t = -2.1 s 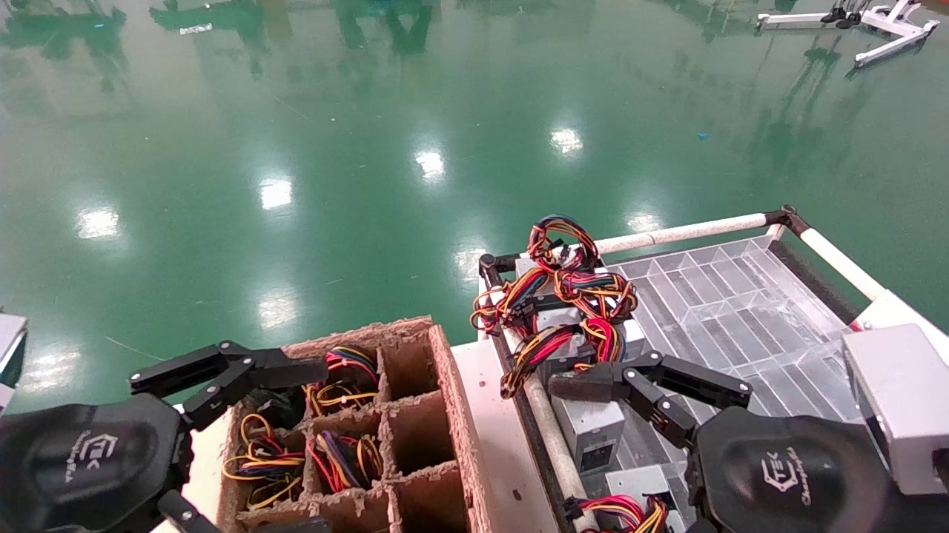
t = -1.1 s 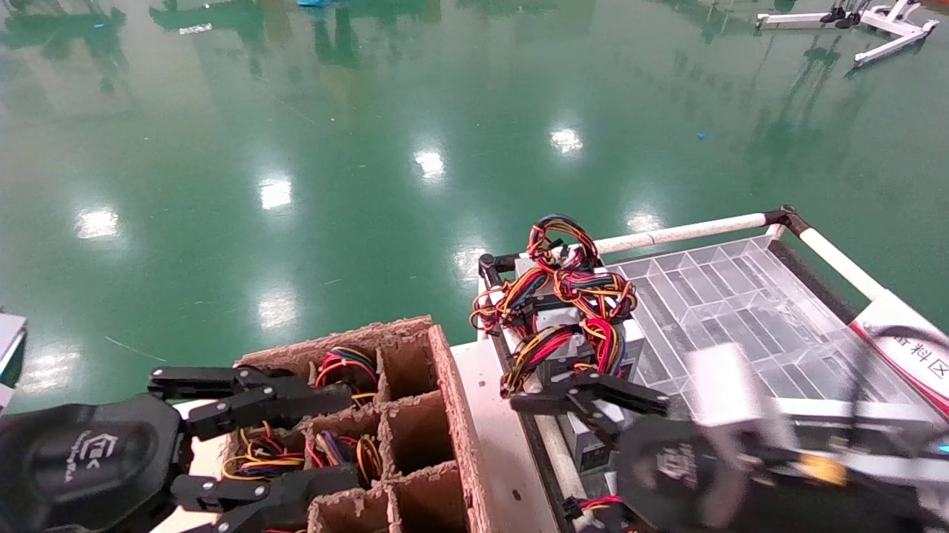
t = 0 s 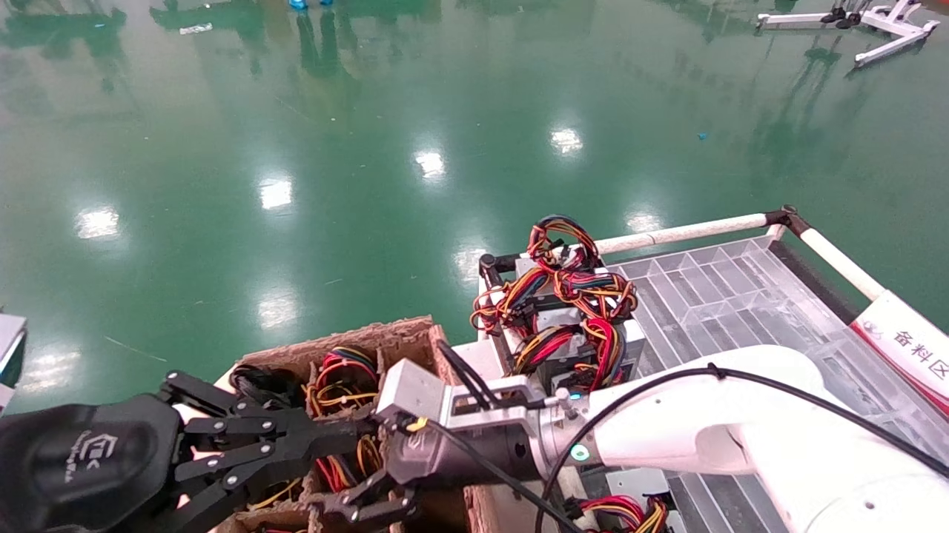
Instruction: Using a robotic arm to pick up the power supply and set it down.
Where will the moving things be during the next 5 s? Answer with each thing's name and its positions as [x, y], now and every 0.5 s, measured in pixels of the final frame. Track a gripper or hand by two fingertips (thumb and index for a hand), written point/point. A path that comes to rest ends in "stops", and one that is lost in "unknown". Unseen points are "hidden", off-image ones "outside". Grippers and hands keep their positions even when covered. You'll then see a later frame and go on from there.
grey power supply with coloured cables: [347, 466] [347, 466] [350, 440] [352, 414] [442, 323] [658, 333] [687, 350] [670, 369] [652, 388] [646, 376] [639, 364]
robot's left gripper: [355, 430]/[355, 422] [355, 430]/[355, 421] [354, 446]/[353, 407] [344, 481]/[342, 382] [329, 511]/[329, 366] stops
robot's right gripper: [328, 507]/[349, 440] [321, 500]/[335, 460] [321, 482]/[326, 470] [348, 373]/[350, 370] [487, 230]/[489, 226] [679, 224]/[680, 220] [677, 291]/[678, 288] [644, 298]/[645, 295] [638, 298]/[639, 295] [627, 285]/[628, 283] [628, 295]/[630, 292]

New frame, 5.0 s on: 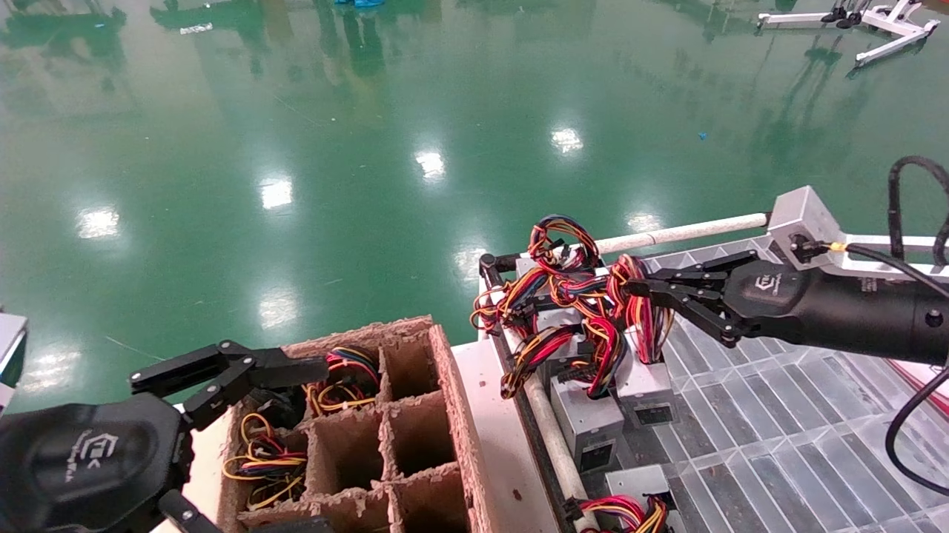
grey power supply with coloured cables: [639, 364] [639, 352] [643, 357] [651, 363] [655, 378] [657, 396] [662, 402] [669, 401] [676, 399] [680, 392] [678, 374]
robot's right gripper: [628, 295]/[630, 292] [627, 274]/[628, 272] [640, 284]/[642, 282] [675, 305]/[676, 303] [711, 336]/[712, 335] [708, 340]/[709, 338] [698, 338]/[700, 337] [730, 324]/[732, 323] [766, 321]/[768, 320] [749, 313]/[750, 312] [729, 275]/[731, 274]

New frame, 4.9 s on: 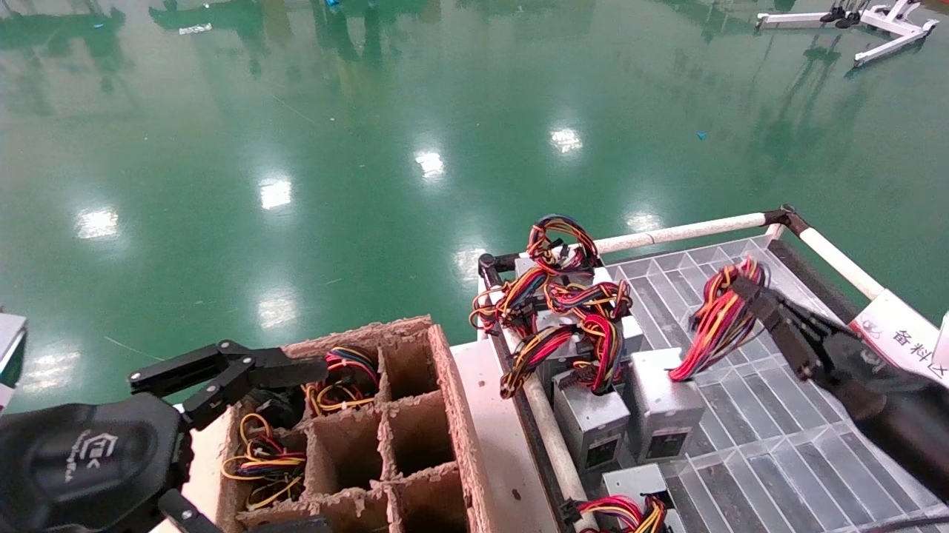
grey power supply with coloured cables: [676, 385] [684, 329] [661, 363] [664, 377] [676, 378] [682, 389] [685, 395] [679, 388] [671, 386] [666, 386] [661, 385]
hand on the left: outside outside outside outside outside outside outside [696, 204]/[705, 216] [575, 156]/[587, 163] [456, 104]/[466, 110] [337, 53]/[345, 57]
hand on the right: outside outside outside outside outside outside [910, 187]/[900, 206] outside [816, 108]/[830, 124] outside outside
robot's right gripper: [732, 285]/[734, 284] [702, 256]/[704, 255] [685, 274]/[687, 273] [727, 315]/[729, 314] [765, 336]/[767, 334] [771, 329]/[773, 327] [754, 319]/[756, 316] [708, 315]/[709, 312] [678, 331]/[678, 328] [674, 337]/[674, 334] [684, 319]/[684, 315]

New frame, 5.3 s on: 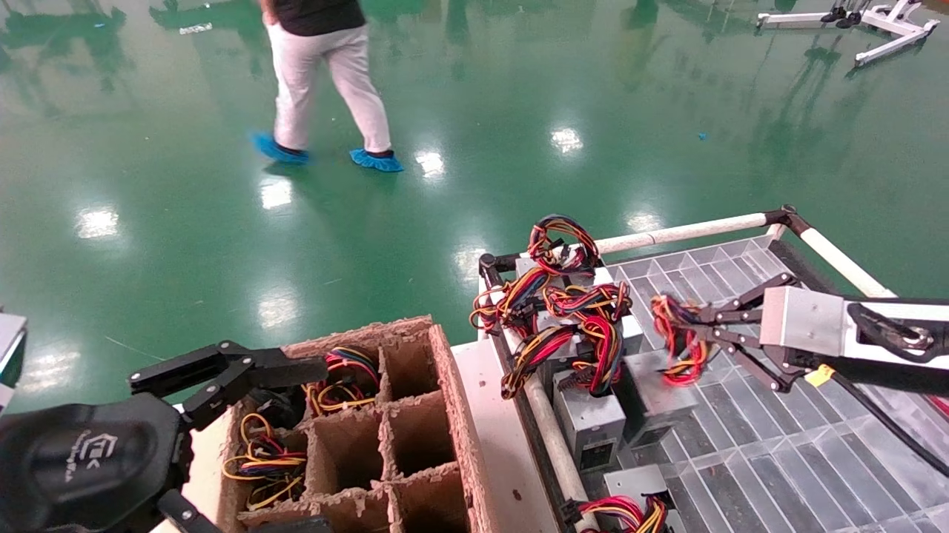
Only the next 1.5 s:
robot's right gripper: [683, 330]/[683, 327] [682, 339]/[683, 330] [683, 350]/[686, 318] [687, 363]/[693, 305]

